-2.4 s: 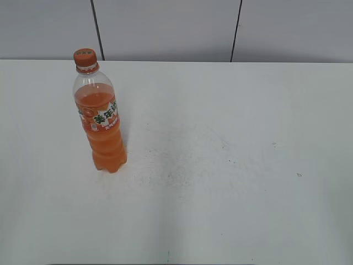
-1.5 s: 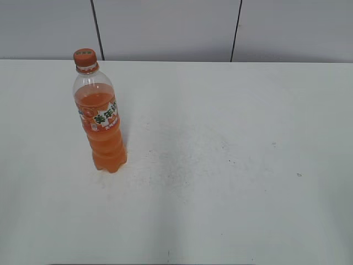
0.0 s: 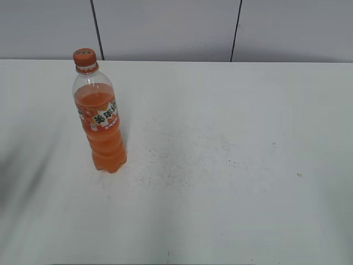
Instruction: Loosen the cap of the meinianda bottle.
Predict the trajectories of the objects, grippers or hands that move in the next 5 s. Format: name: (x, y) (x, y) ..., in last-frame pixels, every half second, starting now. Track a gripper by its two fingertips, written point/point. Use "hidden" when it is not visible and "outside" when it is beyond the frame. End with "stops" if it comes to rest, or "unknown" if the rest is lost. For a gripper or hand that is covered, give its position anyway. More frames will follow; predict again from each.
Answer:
orange soda bottle: (100, 117) (100, 117) (100, 117) (100, 117) (100, 117) (101, 115) (124, 114) (168, 107) (188, 118) stops
orange bottle cap: (85, 57) (85, 57) (85, 57) (85, 57) (85, 57) (86, 54) (113, 52) (162, 46) (189, 59) (191, 59) (192, 60)
robot's left gripper: outside (19, 125)/(38, 142) (55, 122)/(61, 146) (86, 128)/(87, 150) (113, 132)/(111, 152) (116, 136)/(115, 149) (139, 135)/(138, 150) (186, 123)/(186, 138) (197, 136)/(197, 152) stops

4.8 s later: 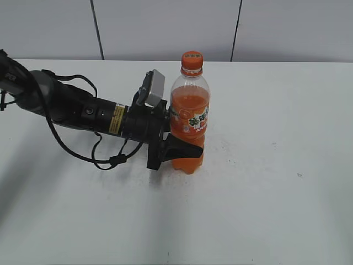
robot's right gripper: outside outside outside outside outside (254, 3)/(288, 14) (190, 18)/(225, 27) (177, 31)/(214, 37) (177, 54)/(211, 57) (177, 55)/(206, 58) (183, 56)/(200, 57)

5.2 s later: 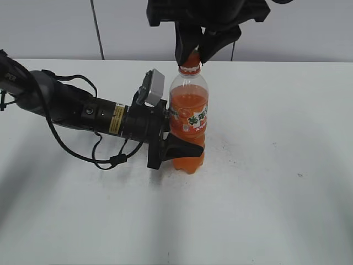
orange bottle cap: (190, 59) (190, 59) (190, 57) (190, 52) (213, 34) (239, 18) hidden (328, 158) (325, 162) (317, 166) (313, 167)
robot's right gripper: (183, 57)/(200, 55) (186, 61)/(197, 52) (189, 63)/(195, 51) (190, 64)/(193, 50) (200, 27)/(208, 14) (313, 29)/(328, 23) outside (324, 150)/(338, 151) (318, 163)/(332, 165) (312, 163)/(338, 166) (316, 144)/(342, 148)

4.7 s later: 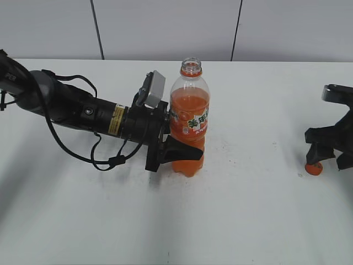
robot's left gripper: (198, 140)/(199, 155) (201, 134)/(201, 156) (204, 103)/(205, 126) (207, 34)/(208, 61) outside outside (10, 67)/(45, 74) outside outside outside outside
robot's right gripper: (311, 160)/(337, 164) (317, 139)/(344, 143) (324, 125)/(351, 129) (344, 94)/outside outside outside outside outside outside outside outside

